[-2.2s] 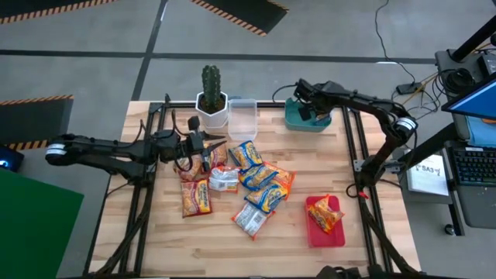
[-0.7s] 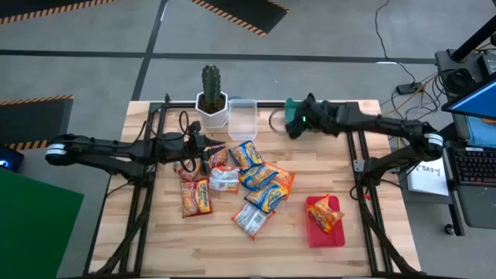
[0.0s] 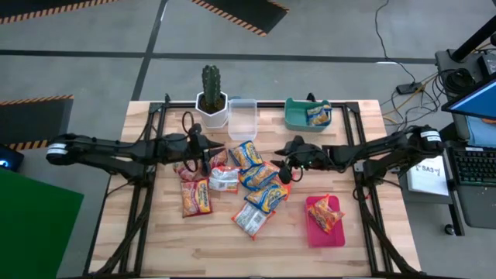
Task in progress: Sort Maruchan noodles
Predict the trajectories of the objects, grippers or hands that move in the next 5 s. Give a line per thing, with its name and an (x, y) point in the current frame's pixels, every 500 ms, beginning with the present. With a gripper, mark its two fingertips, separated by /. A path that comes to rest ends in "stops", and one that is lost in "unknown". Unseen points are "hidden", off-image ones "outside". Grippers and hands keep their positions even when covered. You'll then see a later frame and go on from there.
orange and white noodle packet: (224, 179) (224, 179) (224, 179) (225, 179) (226, 178) (226, 178) (227, 179) (228, 178) (233, 178) (234, 181) (234, 183)
robot's left gripper: (224, 146)/(225, 148) (228, 164)/(229, 168) (228, 172)/(228, 181) (228, 176)/(228, 177) (231, 172)/(231, 172) (224, 170)/(224, 176) (226, 174)/(226, 182) (228, 177)/(228, 177) (231, 177)/(231, 177) (232, 181)/(232, 181) (236, 180)/(236, 180)
robot's right gripper: (270, 161)/(274, 153) (270, 160)/(274, 153) (270, 160)/(274, 152) (270, 160)/(274, 152) (265, 160)/(268, 152) (264, 159)/(266, 150) (264, 160)/(267, 151) (264, 160)/(267, 151) (264, 159)/(267, 151) (258, 174)/(257, 163) (257, 185)/(255, 175)

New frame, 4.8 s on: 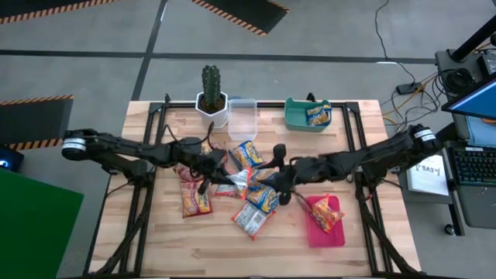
orange and white noodle packet: (233, 184) (236, 181) (235, 179) (235, 179) (240, 178) (245, 168) (242, 133) (244, 105) (242, 104) (242, 109) (243, 114)
robot's left gripper: (234, 183)/(234, 183) (237, 179)/(237, 179) (238, 178)/(238, 178) (237, 178)/(237, 178) (238, 174)/(236, 179) (229, 155)/(226, 165) (219, 121)/(221, 133) (215, 116)/(218, 128) (207, 116)/(211, 128) stops
robot's right gripper: (258, 180)/(257, 170) (255, 183)/(252, 173) (247, 182)/(243, 174) (242, 179)/(240, 174) (244, 176)/(244, 176) (252, 165)/(252, 164) (251, 126)/(251, 126) (252, 98)/(252, 98) (249, 101)/(249, 101) (247, 103)/(247, 102) (244, 97)/(249, 93)

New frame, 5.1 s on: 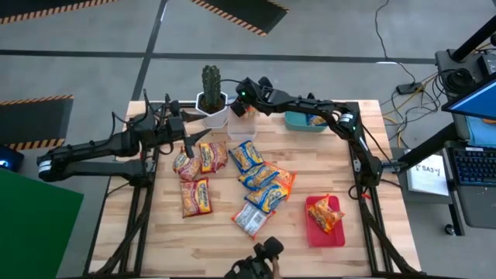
robot's left gripper: (207, 117)/(211, 128) (207, 118)/(211, 129) (208, 120)/(212, 131) (217, 134)/(219, 145) (222, 149)/(224, 158) (232, 155)/(233, 164) (236, 160)/(237, 168) (235, 162)/(237, 170) (235, 162)/(237, 170) (235, 162)/(236, 171) (230, 152)/(230, 161)
robot's right gripper: (244, 94)/(249, 90) (249, 94)/(253, 90) (252, 131)/(253, 128) (258, 158)/(259, 156) (264, 158)/(265, 156) (265, 149)/(268, 147) (259, 153)/(266, 150) (250, 155)/(258, 152) (238, 158)/(243, 155) (240, 158)/(242, 157) (246, 157)/(246, 157)

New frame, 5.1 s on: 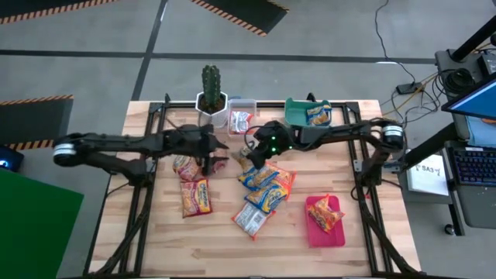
blue noodle packet: (248, 156) (295, 119) (301, 113) (300, 114) (299, 114) (301, 116) stops
robot's left gripper: (228, 149)/(228, 157) (221, 135)/(221, 145) stops
robot's right gripper: (247, 155)/(247, 155) (287, 118)/(288, 117) (300, 106)/(300, 106) (292, 107)/(293, 106) (280, 108)/(285, 105) (283, 98)/(286, 96) (301, 104)/(301, 104) (306, 111)/(306, 111) (302, 107)/(302, 107) (298, 115)/(298, 115) (296, 100)/(296, 100)

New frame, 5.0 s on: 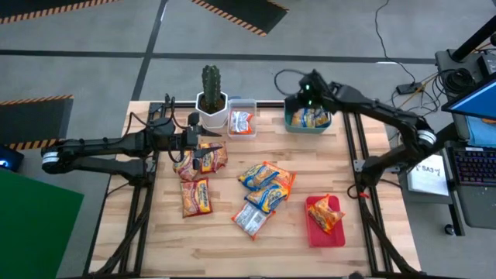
robot's left gripper: (222, 137)/(222, 146) (222, 137)/(222, 146) (220, 140)/(220, 149) (215, 154)/(216, 161) (217, 165)/(218, 173) (223, 164)/(223, 172) (222, 165)/(224, 173) (226, 165)/(227, 172) (229, 161)/(230, 169) (229, 162)/(230, 170) (229, 165)/(230, 173)
robot's right gripper: (296, 100)/(296, 100) (276, 151)/(276, 151) (275, 166)/(277, 165) (275, 179)/(280, 174) (275, 174)/(279, 166) (280, 174)/(285, 167) (278, 173)/(283, 166) (273, 160)/(277, 154) (318, 205)/(325, 199) (330, 217)/(339, 208) (323, 215)/(329, 208)

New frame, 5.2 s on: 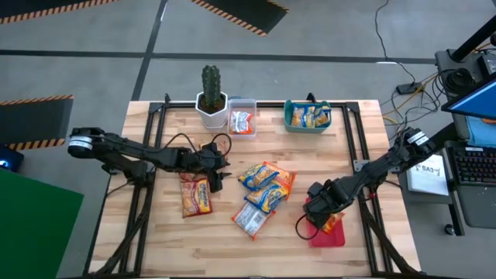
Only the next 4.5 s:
orange noodle packet: (325, 215) (308, 194) (291, 174) (272, 148) (247, 107) (239, 97) (236, 93) (238, 95) (240, 98) (241, 99)
robot's left gripper: (229, 166)/(231, 173) (231, 164)/(233, 172) (230, 158)/(231, 167) (220, 142)/(222, 151) (207, 136)/(210, 145) stops
robot's right gripper: (324, 214)/(328, 209) (326, 212)/(326, 212) (316, 196)/(316, 196) (276, 148)/(276, 148) (249, 102)/(249, 102) (237, 95)/(237, 95) (236, 91)/(236, 91) (242, 95)/(242, 95) (243, 99)/(245, 98) (243, 103)/(247, 101)

